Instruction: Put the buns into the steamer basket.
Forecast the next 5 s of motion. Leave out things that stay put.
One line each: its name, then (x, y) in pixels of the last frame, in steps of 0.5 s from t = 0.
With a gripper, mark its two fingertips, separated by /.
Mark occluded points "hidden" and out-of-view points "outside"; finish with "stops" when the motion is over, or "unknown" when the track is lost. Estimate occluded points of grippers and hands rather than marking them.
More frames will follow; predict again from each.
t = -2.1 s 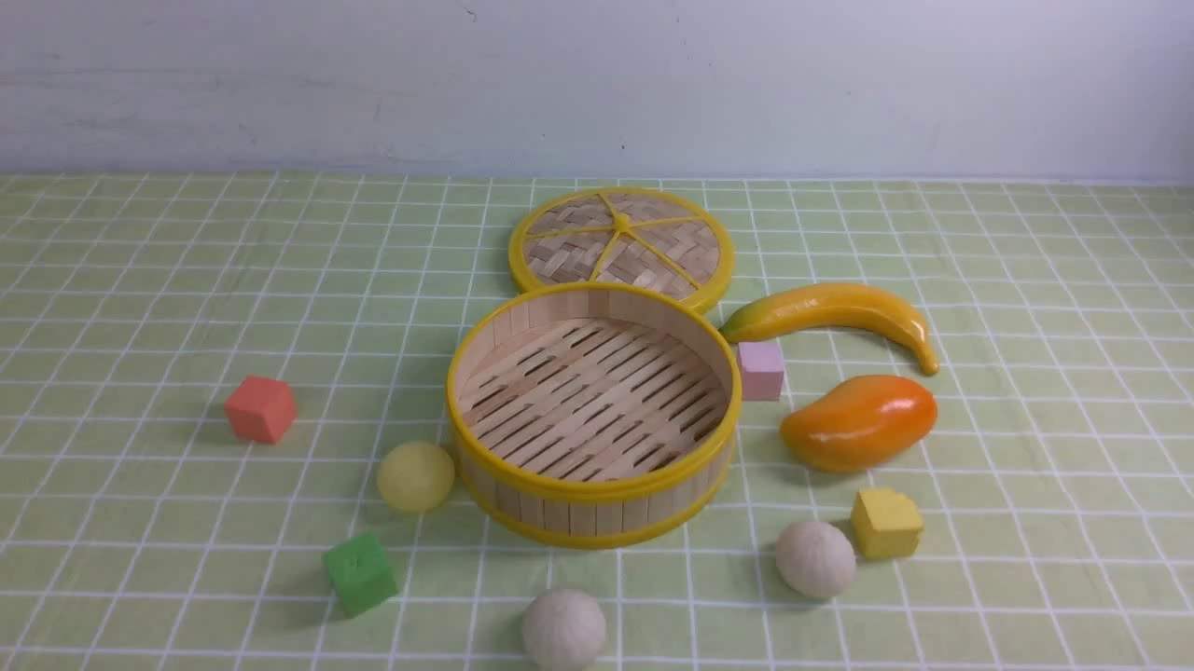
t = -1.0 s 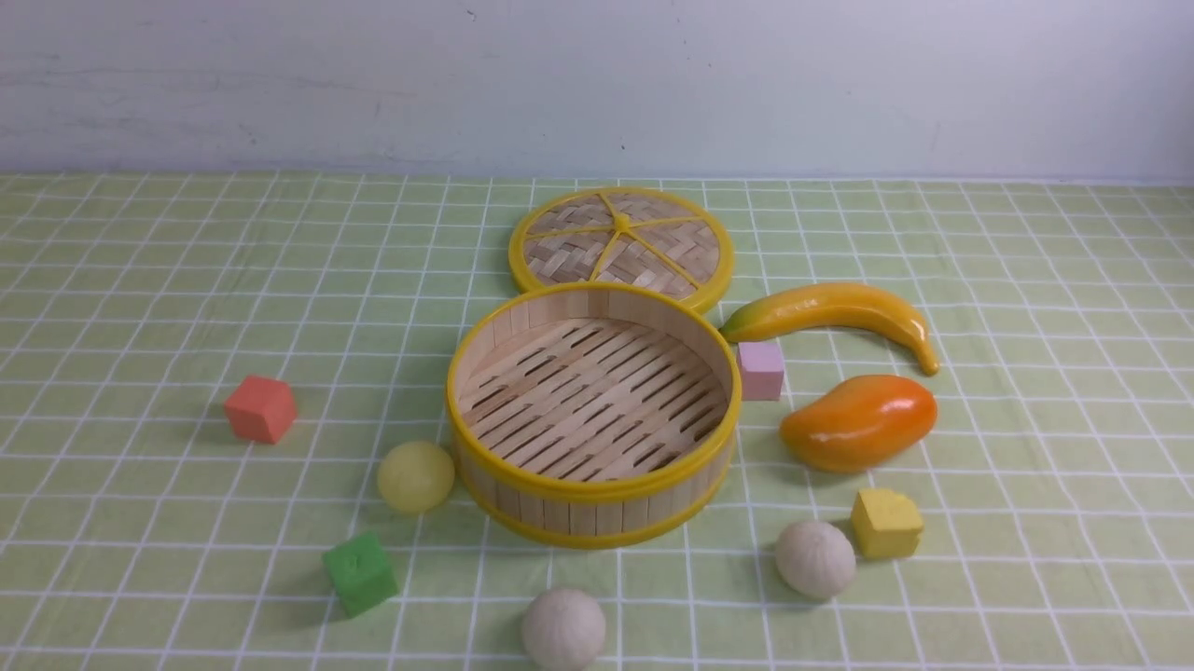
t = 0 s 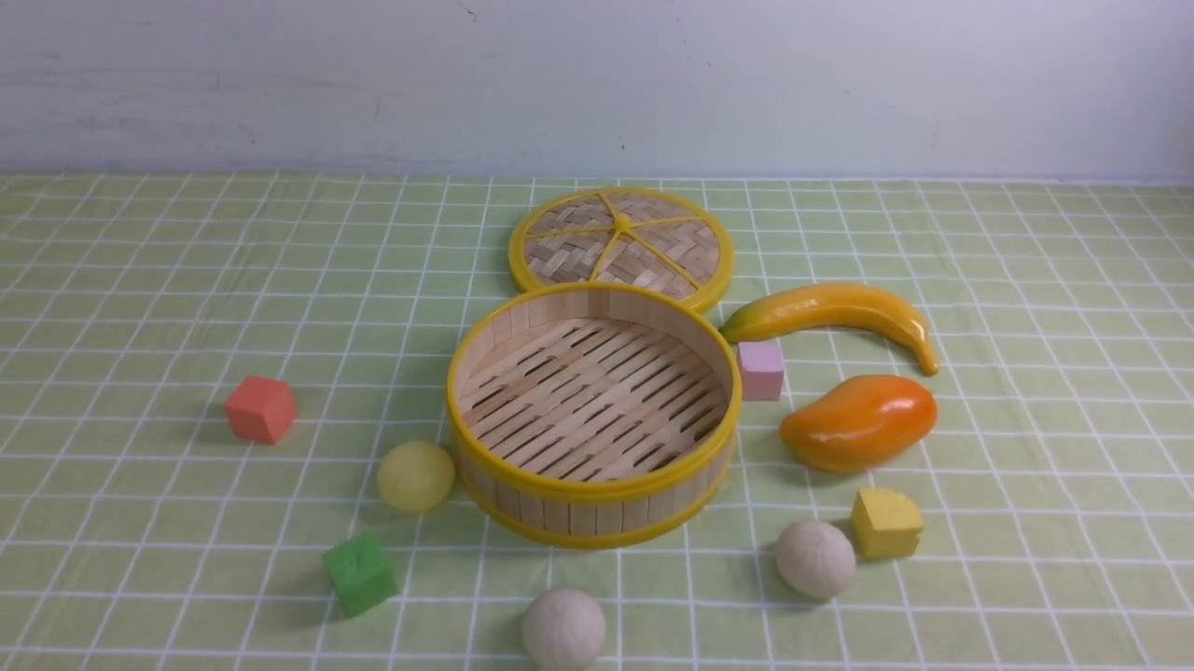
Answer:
white bun: (815, 559) (815, 559) (815, 559) (815, 559) (815, 559) (758, 489) (701, 419) (644, 349) (631, 382) stops
robot's right gripper: outside outside outside (842, 516)/(877, 505) (788, 552)/(821, 543) (802, 557)/(806, 556) (711, 266)/(714, 266) (643, 341)/(647, 341) (625, 326)/(671, 321) (816, 33)/(870, 34) (1187, 240)/(1187, 240)

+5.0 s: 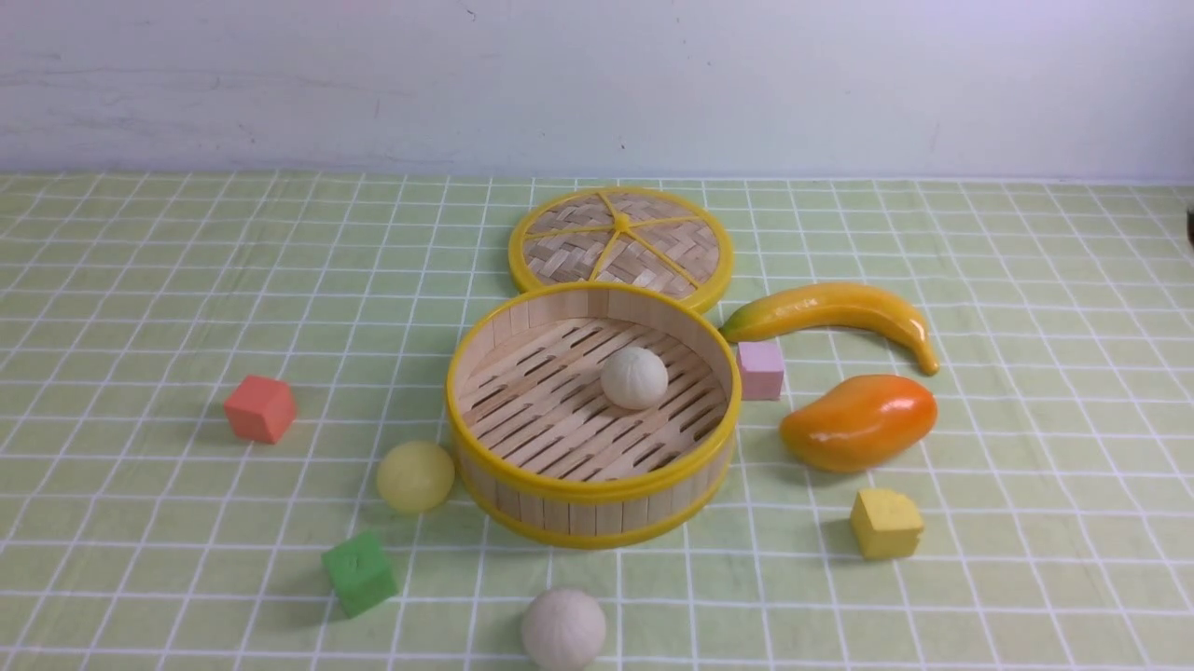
robot's left gripper: outside outside outside outside outside outside outside outside outside (276, 469)/(314, 450) (486, 621)/(533, 625)
robot's right gripper: (1187, 240)/(1187, 240) outside outside outside outside outside outside outside stops

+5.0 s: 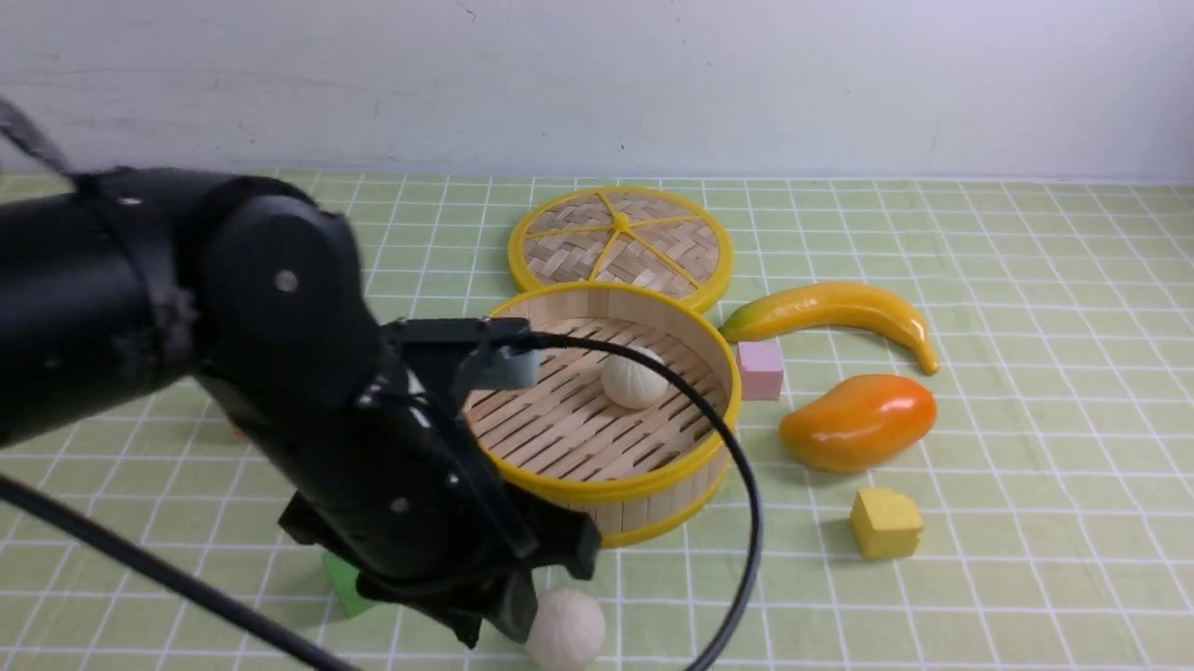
white bun: (563, 628) (563, 628) (562, 631) (561, 619) (558, 515) (550, 412) (565, 428) stops
robot's left gripper: (486, 621)/(533, 625) (562, 587)/(615, 598) (565, 606)/(612, 618) (576, 629)/(577, 629) (573, 408)/(574, 408) (571, 398)/(576, 399) (548, 409)/(601, 413) (395, 332)/(457, 347) (362, 402)/(402, 400) (393, 457)/(429, 454) (410, 478)/(413, 478)

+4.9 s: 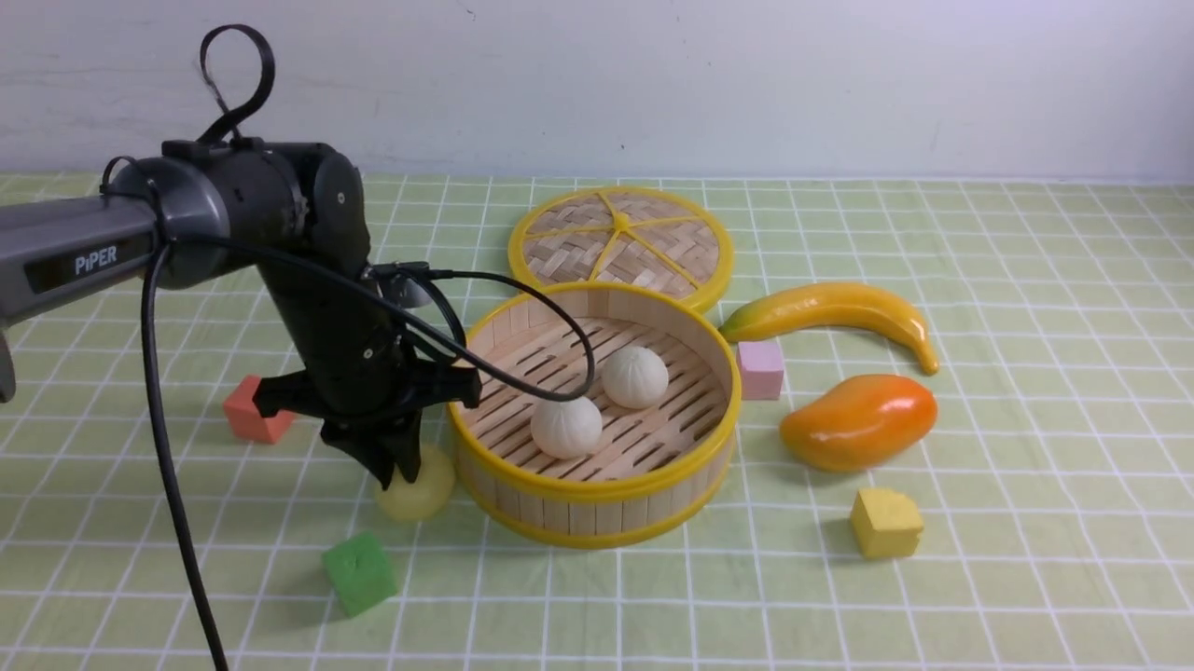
yellow bun: (414, 483) (408, 458) (433, 404) (504, 374) (534, 358) stops
robot's left gripper: (404, 475)/(422, 474) (409, 456)/(409, 456) (429, 333)/(429, 333) (535, 311)/(535, 311) (518, 352)/(558, 337) (575, 142)/(604, 129) (185, 548)/(185, 548) outside outside outside outside

